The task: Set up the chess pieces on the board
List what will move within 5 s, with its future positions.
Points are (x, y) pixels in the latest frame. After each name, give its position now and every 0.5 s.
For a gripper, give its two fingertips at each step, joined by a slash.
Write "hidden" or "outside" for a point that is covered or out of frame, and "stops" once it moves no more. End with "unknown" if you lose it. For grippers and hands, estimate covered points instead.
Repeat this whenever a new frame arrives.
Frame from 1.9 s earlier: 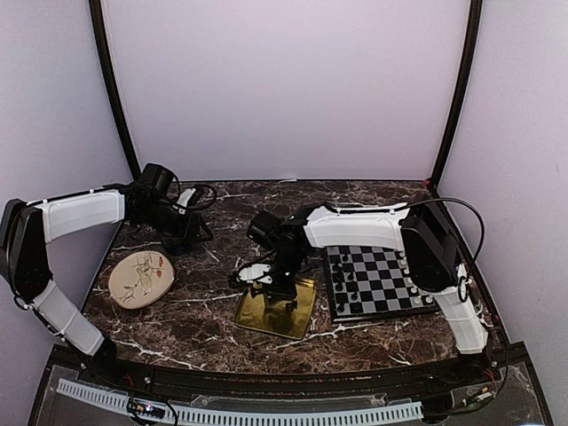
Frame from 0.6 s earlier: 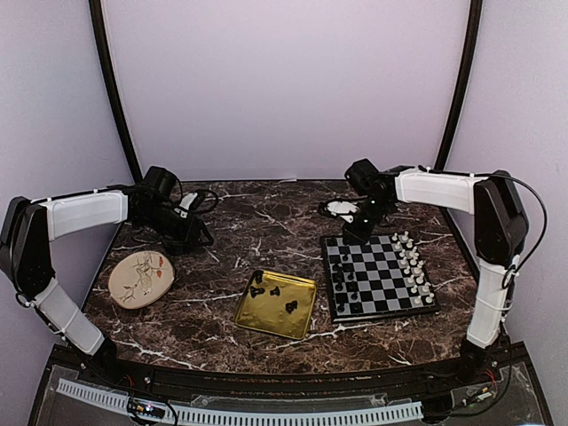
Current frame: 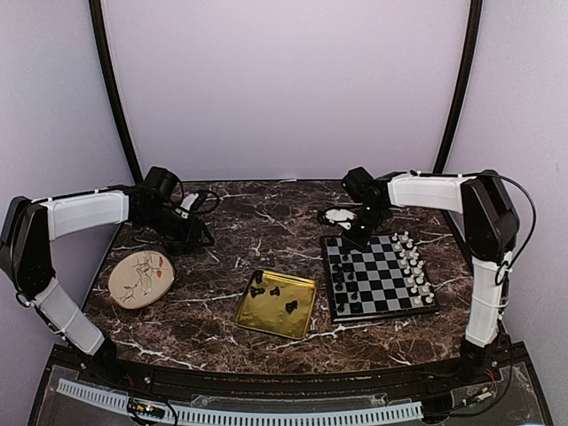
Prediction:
black chess knight: (291, 306) (291, 306) (291, 306) (291, 306) (291, 306) (291, 306) (291, 305) (291, 304) (294, 280) (296, 259) (300, 256)
robot's left gripper: (202, 243)/(213, 243) (202, 243)/(213, 244) (204, 244)/(215, 245) (247, 263)/(258, 273) (272, 300)/(282, 315) (282, 298)/(292, 310) (284, 300)/(291, 309) (285, 302)/(289, 308) (285, 283)/(290, 289) (290, 256)/(295, 262) (291, 257)/(296, 263)
robot's right gripper: (346, 249)/(347, 247) (344, 250)/(346, 246) (343, 248)/(346, 242) (358, 223)/(362, 217) (368, 232)/(372, 226) (367, 233)/(372, 227) (367, 233)/(372, 227) (367, 233)/(372, 227) (354, 204)/(358, 200) (315, 232)/(318, 232) (303, 239)/(304, 241)

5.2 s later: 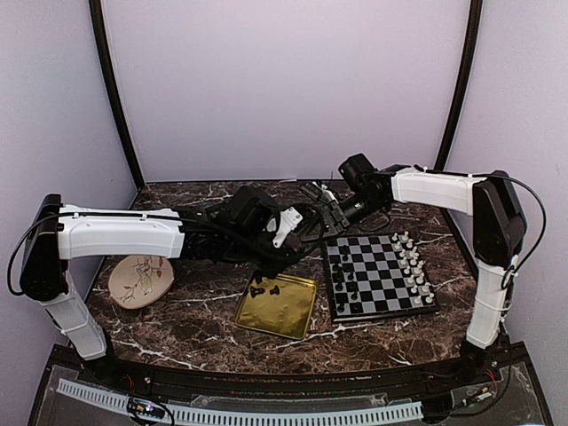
black chess knight: (302, 255) (302, 254) (302, 253) (315, 246) (336, 253) (342, 278) (340, 289) (340, 293) stops
robot's left gripper: (292, 254)/(297, 259) (291, 252)/(297, 258) (291, 251)/(297, 258) (280, 244)/(293, 258) (244, 215)/(258, 227) (241, 219)/(255, 232) (240, 220)/(254, 232) (240, 220)/(254, 232) (240, 220)/(254, 232) (241, 224)/(255, 236) (253, 247)/(263, 259)
robot's right gripper: (301, 239)/(302, 242) (299, 248)/(300, 250) (300, 250)/(300, 250) (311, 247)/(311, 246) (341, 241)/(342, 239) (341, 279)/(341, 277) (340, 288)/(340, 286) (340, 291)/(340, 289) (342, 295)/(342, 293) (342, 296)/(342, 291) (348, 267)/(349, 261)

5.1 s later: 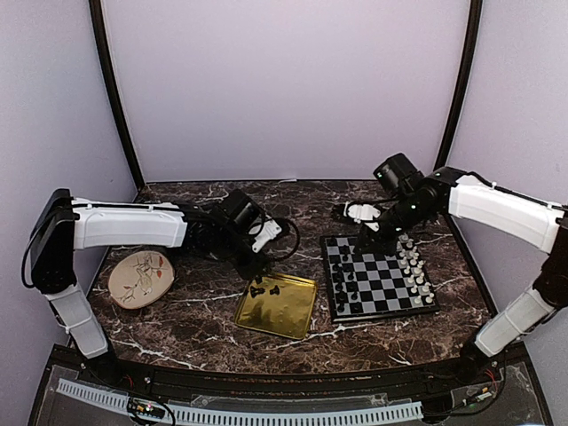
black chess bishop: (257, 291) (257, 291) (257, 291) hidden hidden hidden hidden hidden hidden hidden (290, 258)
robot's left gripper: (259, 260)/(268, 271) (252, 282)/(260, 295) (252, 283)/(260, 294) (250, 286)/(255, 295) (253, 288)/(257, 295) (261, 297)/(264, 303) (260, 297)/(266, 307) (258, 298)/(264, 308) (257, 300)/(262, 308) (260, 294)/(264, 300) (283, 256)/(288, 261)
robot's right gripper: (355, 253)/(356, 247) (362, 256)/(364, 250) (360, 258)/(361, 252) (360, 258)/(361, 252) (359, 258)/(361, 253) (359, 260)/(360, 254) (359, 260)/(360, 255) (359, 260)/(360, 255) (358, 261)/(359, 255) (358, 230)/(361, 225) (328, 219)/(332, 216)

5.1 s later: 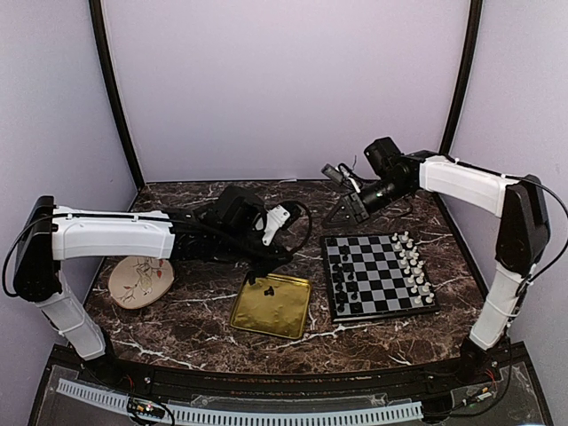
black chess bishop: (290, 258) (299, 252) (300, 249) (321, 234) (340, 234) (338, 240) (335, 246) (335, 254) stops
robot's left gripper: (286, 254)/(291, 259) (294, 249)/(299, 254) (295, 250)/(301, 255) (280, 251)/(292, 265) (258, 231)/(271, 243) (254, 233)/(267, 245) (253, 233)/(266, 246) (253, 235)/(266, 247) (253, 236)/(266, 248) (253, 240)/(266, 253) (258, 264)/(268, 275)
robot's right gripper: (323, 225)/(326, 223) (303, 246)/(305, 246) (301, 245)/(301, 245) (316, 236)/(317, 235) (342, 234)/(344, 232) (339, 236)/(340, 234) (335, 242)/(337, 241) (333, 253)/(334, 252) (333, 256)/(335, 253) (332, 254)/(335, 249) (340, 226)/(343, 220)

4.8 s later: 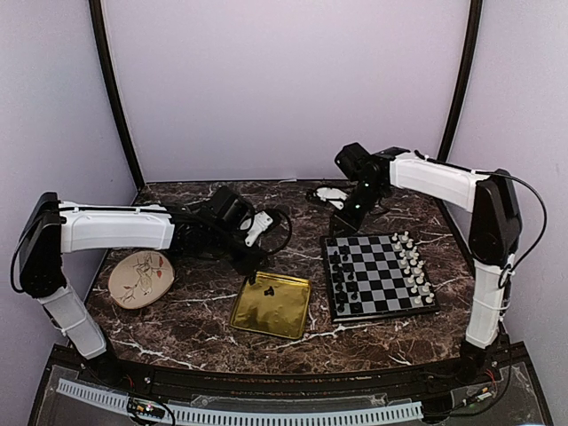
small black chess piece: (269, 291) (269, 291) (269, 291) (269, 291) (269, 291) (269, 291) (285, 261) (307, 237) (313, 233) stops
robot's left gripper: (257, 253)/(268, 265) (246, 252)/(258, 261) (204, 217)/(220, 223) (199, 211)/(216, 215) (200, 211)/(216, 215) (202, 212)/(217, 216) (210, 218)/(225, 219) (253, 239)/(261, 233) (290, 234)/(296, 227) (303, 233)/(306, 228) (305, 235)/(308, 232)
robot's right gripper: (333, 236)/(336, 230) (341, 239)/(343, 229) (291, 276)/(290, 265) (276, 289)/(275, 278) (274, 295)/(273, 285) (274, 295)/(273, 290) (281, 276)/(281, 271) (313, 233)/(314, 229) stops

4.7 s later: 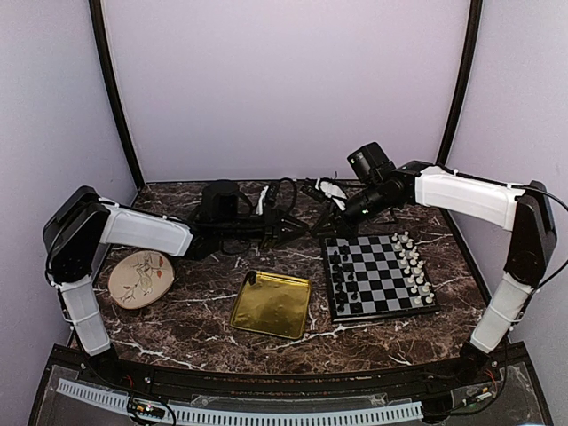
small black chess piece: (311, 233) (311, 233) (311, 233) (327, 224) (333, 233) (334, 243) stops
robot's left gripper: (305, 233)/(308, 229) (307, 236)/(309, 233) (309, 234)/(311, 232) (327, 222)/(329, 221) (329, 229)/(331, 230) (334, 245)/(337, 246) (333, 248)/(336, 250) (331, 248)/(334, 250) (330, 247)/(335, 251) (315, 241)/(325, 247) (262, 257)/(271, 264)
robot's right gripper: (313, 235)/(314, 231) (313, 236)/(314, 232) (314, 237)/(315, 233) (350, 229)/(354, 220) (387, 243)/(392, 236) stops

